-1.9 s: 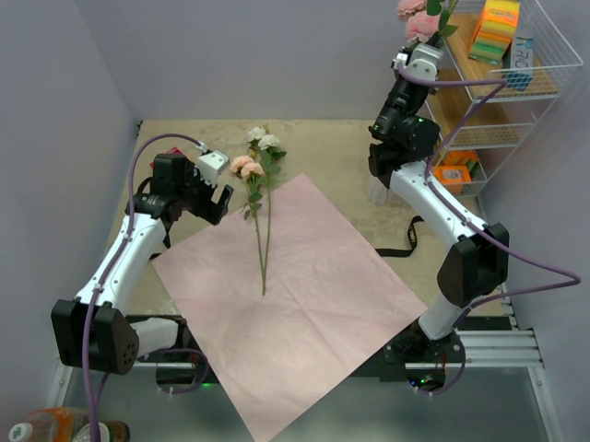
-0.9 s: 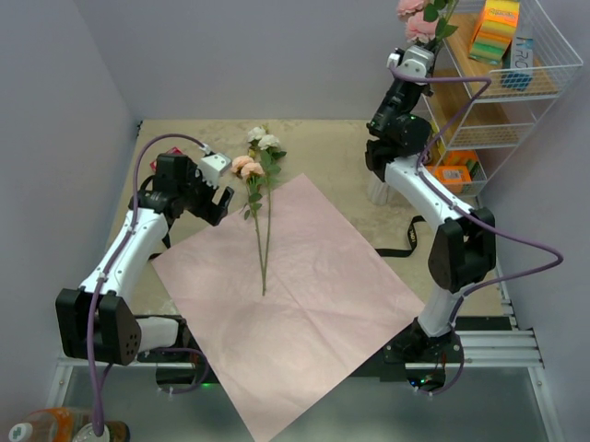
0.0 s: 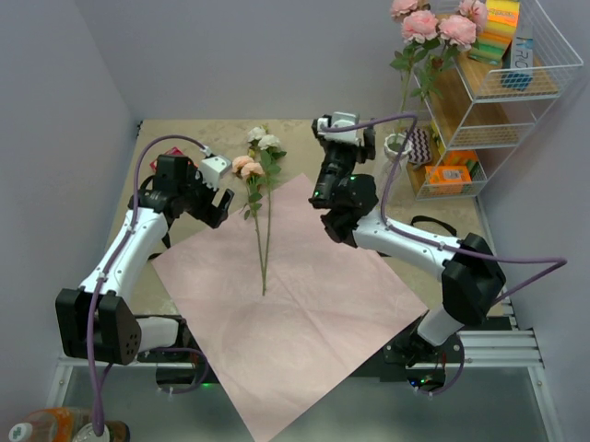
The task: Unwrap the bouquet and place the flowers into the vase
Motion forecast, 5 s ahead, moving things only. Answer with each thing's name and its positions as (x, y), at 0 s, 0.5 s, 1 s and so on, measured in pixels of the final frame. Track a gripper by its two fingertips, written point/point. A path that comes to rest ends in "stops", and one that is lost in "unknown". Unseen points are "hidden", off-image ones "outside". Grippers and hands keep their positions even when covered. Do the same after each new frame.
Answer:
white flower stem: (267, 192) (267, 192) (267, 192) (268, 192) (269, 191) (275, 177) (341, 68) (383, 61) (422, 54) (418, 57) (427, 79)
robot's right gripper: (343, 112)/(373, 117) (271, 175)/(287, 170) (264, 187)/(279, 184) (265, 193)/(277, 190) (266, 191)/(272, 190) (275, 178)/(276, 178) (352, 34)/(353, 34) (438, 7)/(439, 7) (441, 23)/(442, 24) (424, 43)/(442, 48) (370, 97)/(399, 100)

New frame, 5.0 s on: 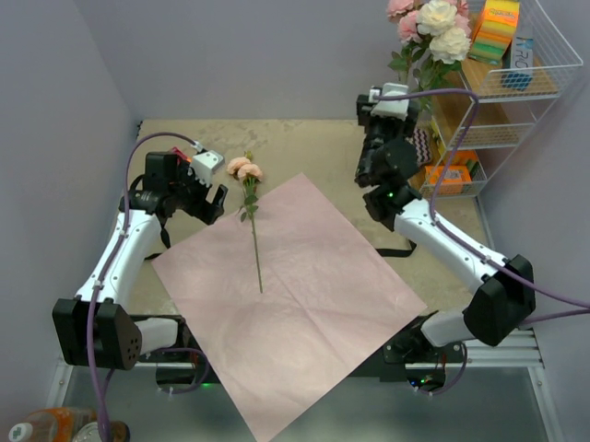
peach flower stem: (251, 207) (251, 207) (251, 207) (251, 207) (251, 206) (254, 206) (269, 153) (376, 79) (418, 65) (426, 73) (413, 93)
robot's left gripper: (199, 194)/(223, 211) (195, 192)/(222, 208) (183, 190)/(212, 203) (180, 190)/(209, 203) (179, 190)/(208, 202) (178, 189)/(207, 202) (178, 189)/(208, 203) (183, 191)/(210, 206) (184, 191)/(211, 206) stops
robot's right gripper: (378, 92)/(408, 95) (296, 144)/(319, 139) (255, 211)/(272, 202) (245, 221)/(260, 213) (244, 212)/(258, 206) (255, 206)/(257, 205) (261, 169)/(261, 169) (385, 47)/(385, 47) (428, 43)/(429, 43) (442, 45)/(443, 45) (430, 58)/(431, 59)

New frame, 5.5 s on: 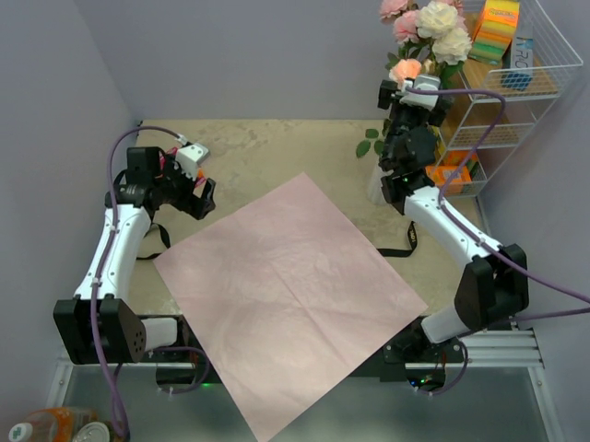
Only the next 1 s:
peach flower stem: (398, 115) (399, 133) (399, 134)
robot's right gripper: (399, 76)/(439, 85) (371, 134)/(411, 137) (364, 187)/(400, 187)

